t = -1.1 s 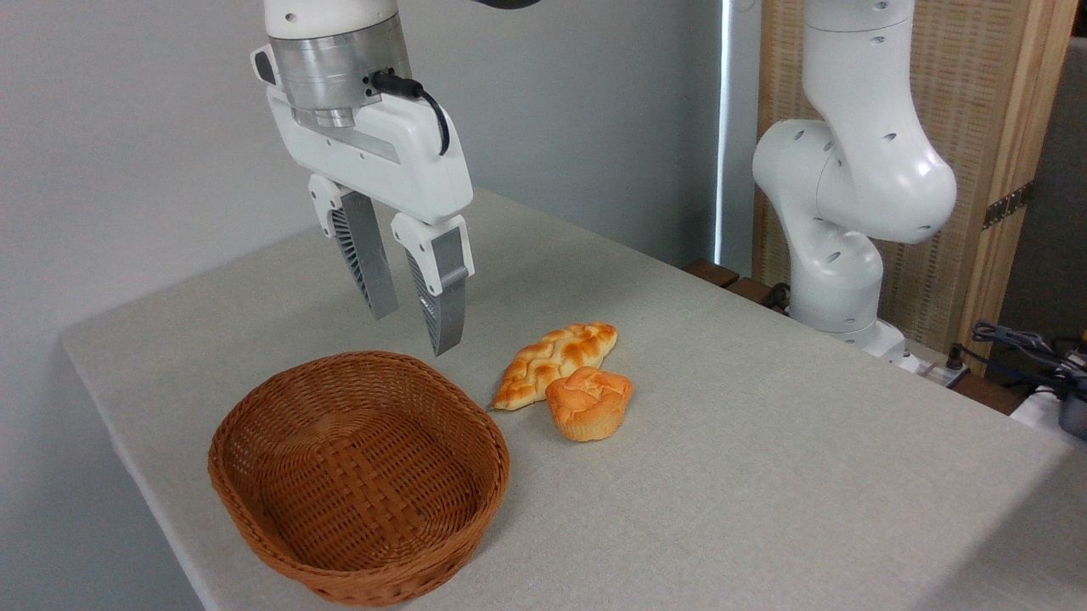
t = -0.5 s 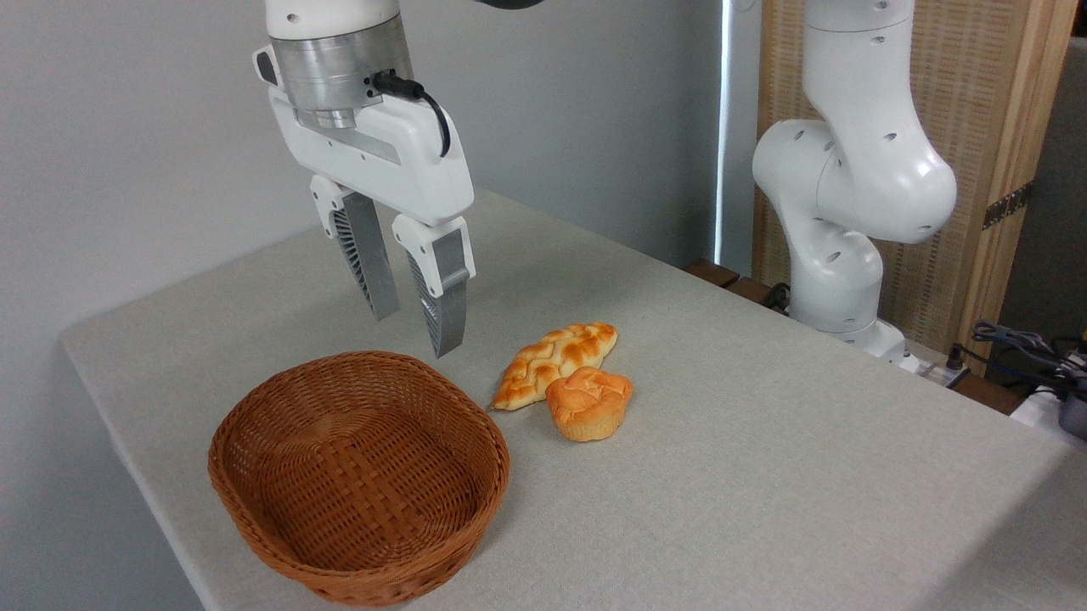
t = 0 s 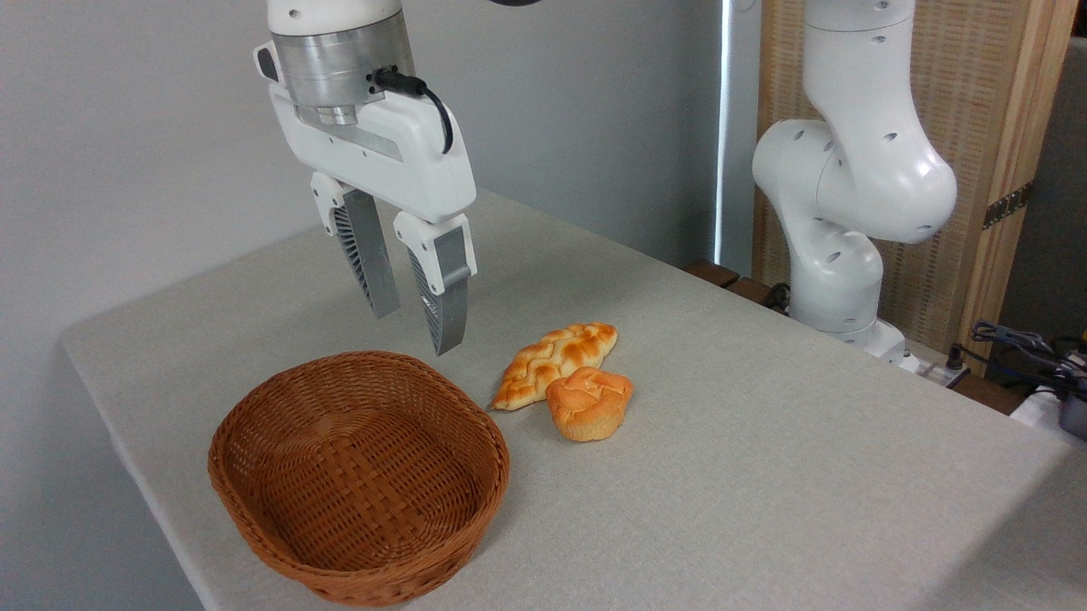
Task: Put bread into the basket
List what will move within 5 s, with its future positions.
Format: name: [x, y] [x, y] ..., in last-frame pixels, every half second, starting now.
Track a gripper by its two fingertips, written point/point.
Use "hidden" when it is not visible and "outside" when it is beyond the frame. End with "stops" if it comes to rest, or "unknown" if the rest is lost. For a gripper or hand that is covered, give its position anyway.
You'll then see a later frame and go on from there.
long braided bread: [554, 363] [554, 363] [554, 363] [554, 363] [552, 360] [549, 353] [550, 357] [543, 358] [521, 355] [527, 341] [453, 352]
white two-finger gripper: [387, 314]/[448, 350] [403, 300]/[462, 341] [446, 309]/[499, 348] [490, 317]/[535, 356] [521, 330]/[560, 366] [532, 348]/[567, 380] [533, 350]/[565, 376] [526, 353]/[554, 375] [506, 351]/[528, 372] [515, 339]/[528, 356] [441, 347]/[458, 367]

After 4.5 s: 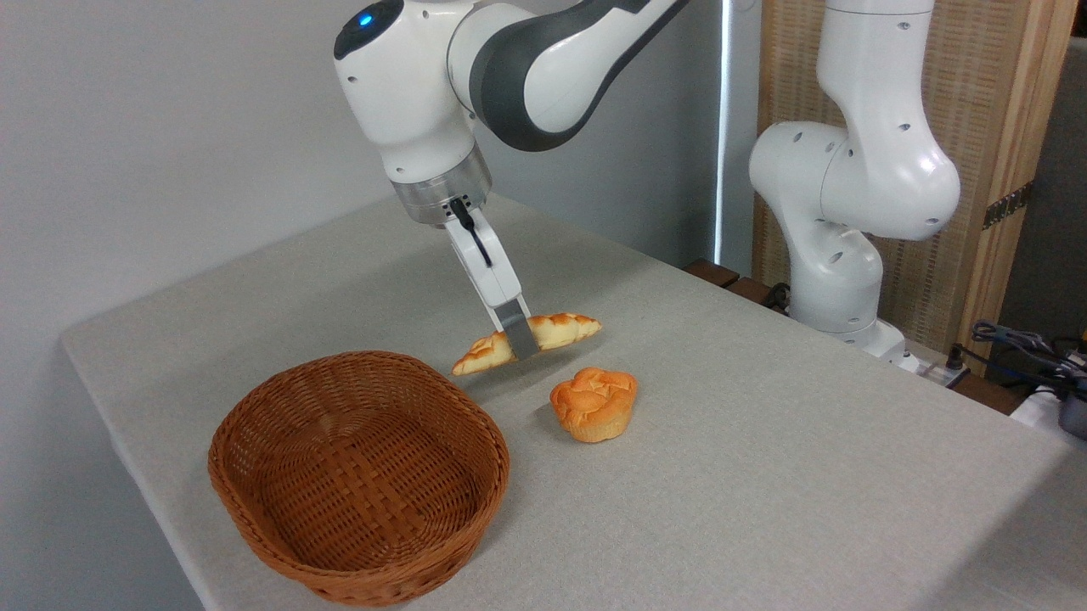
long braided bread: [527, 341] [453, 352] [379, 362] [328, 376] [310, 395] [292, 414] [282, 426] stops
white two-finger gripper: [515, 339]/[528, 356] [441, 347]/[458, 367] [367, 355]/[387, 377] [317, 360]/[340, 386] [302, 361]/[330, 392] [287, 361]/[319, 398] [292, 353]/[329, 395] [325, 330]/[372, 378] [353, 316]/[405, 363] [380, 303]/[437, 347] [396, 295]/[455, 338]

